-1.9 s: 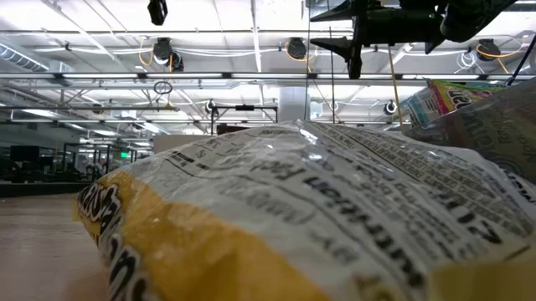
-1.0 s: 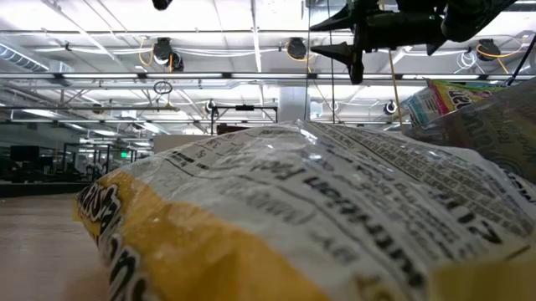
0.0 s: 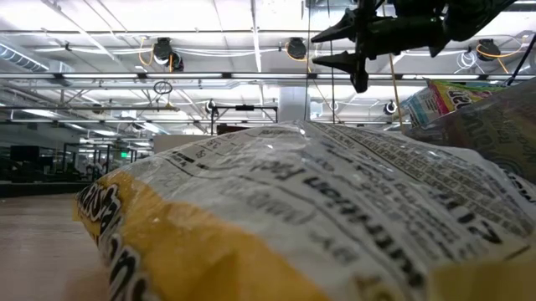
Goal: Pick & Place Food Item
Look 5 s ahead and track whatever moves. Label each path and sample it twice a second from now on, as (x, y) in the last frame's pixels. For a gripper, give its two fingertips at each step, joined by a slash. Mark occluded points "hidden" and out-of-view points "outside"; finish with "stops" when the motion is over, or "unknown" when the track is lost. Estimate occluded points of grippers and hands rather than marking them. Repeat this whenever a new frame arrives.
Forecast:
robot's right gripper: (311, 39)/(312, 58) (314, 34)/(314, 54) (327, 10)/(322, 36) (327, 18)/(325, 42) (325, 25)/(325, 46) stops

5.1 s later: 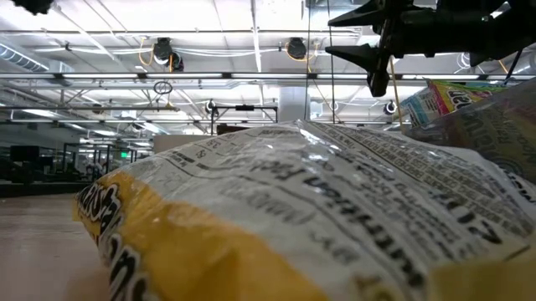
white spice container: hidden (49, 16) (105, 24) (144, 46) (183, 67) (202, 76) (207, 102) (201, 121) (205, 138) (206, 150) (206, 154)
robot's left gripper: outside (6, 12)/outside (131, 22)/outside (169, 59)/(169, 43) (191, 85)/(190, 75) (198, 86)/(196, 77) (198, 109)/(197, 99) (189, 128)/(190, 120) (193, 143)/(195, 137) (193, 153)/(196, 150) (198, 156)/(201, 153)
robot's right gripper: (326, 22)/(324, 45) (327, 17)/(325, 41) (333, 3)/(329, 30) outside/(333, 21) (324, 30)/(325, 52) (322, 46)/(323, 65) (323, 45)/(322, 64) (323, 51)/(323, 71) stops

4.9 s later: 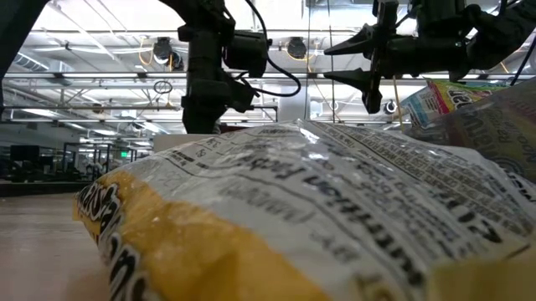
white spice container: (206, 153) (207, 156) (208, 159) hidden hidden hidden hidden (198, 164) stops
robot's left gripper: (197, 155)/(200, 152) (196, 161)/(199, 159) (196, 161)/(199, 159) (184, 170)/(185, 168) (186, 172)/(187, 171) (196, 154)/(199, 150) (228, 73)/(234, 58) (226, 39)/(234, 11) (150, 119)/(163, 103) (137, 159)/(157, 154) (164, 170)/(179, 166)

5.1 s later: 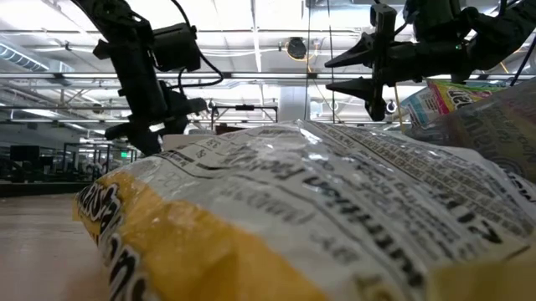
white spice container: (203, 164) (211, 164) (220, 164) stops
white plastic basket: (222, 171) (230, 171) (239, 171) stops
robot's left gripper: (170, 169)/(184, 164) (191, 161)/(203, 154) (183, 130)/(193, 125) outside outside outside outside outside outside outside (197, 70)/(204, 2)
robot's right gripper: (324, 64)/(325, 83) (325, 66)/(326, 84) (325, 66)/(326, 84) (324, 62)/(325, 82) (324, 62)/(325, 81) (324, 55)/(324, 75) outside/(321, 11) (319, 14)/(320, 37) outside/(327, 33) (328, 4)/(323, 45) outside

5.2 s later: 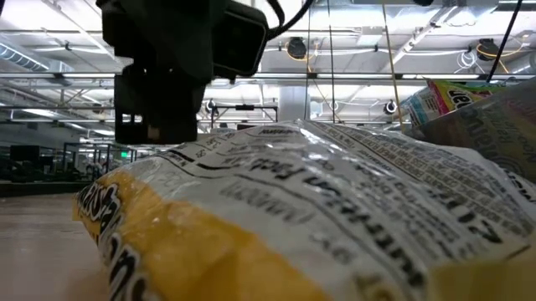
yellow and white marshmallow bag: (314, 227) (317, 226) (325, 220) (336, 212) (340, 215) (345, 219) (368, 214) (336, 174) (299, 95) (310, 22) (325, 5)
robot's left gripper: (191, 128)/(202, 74) (208, 183)/(223, 146) (212, 194)/(227, 156) (225, 168)/(226, 165) (220, 175)/(231, 150) (196, 233)/(223, 186) (243, 198)/(250, 183) (256, 135)/(257, 132) outside outside outside

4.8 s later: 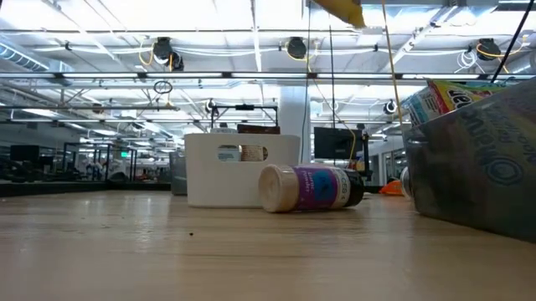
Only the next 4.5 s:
yellow and white marshmallow bag: (339, 4) (321, 5) (327, 4) (330, 5) (333, 4) (330, 3) (322, 2) (351, 4) hidden hidden

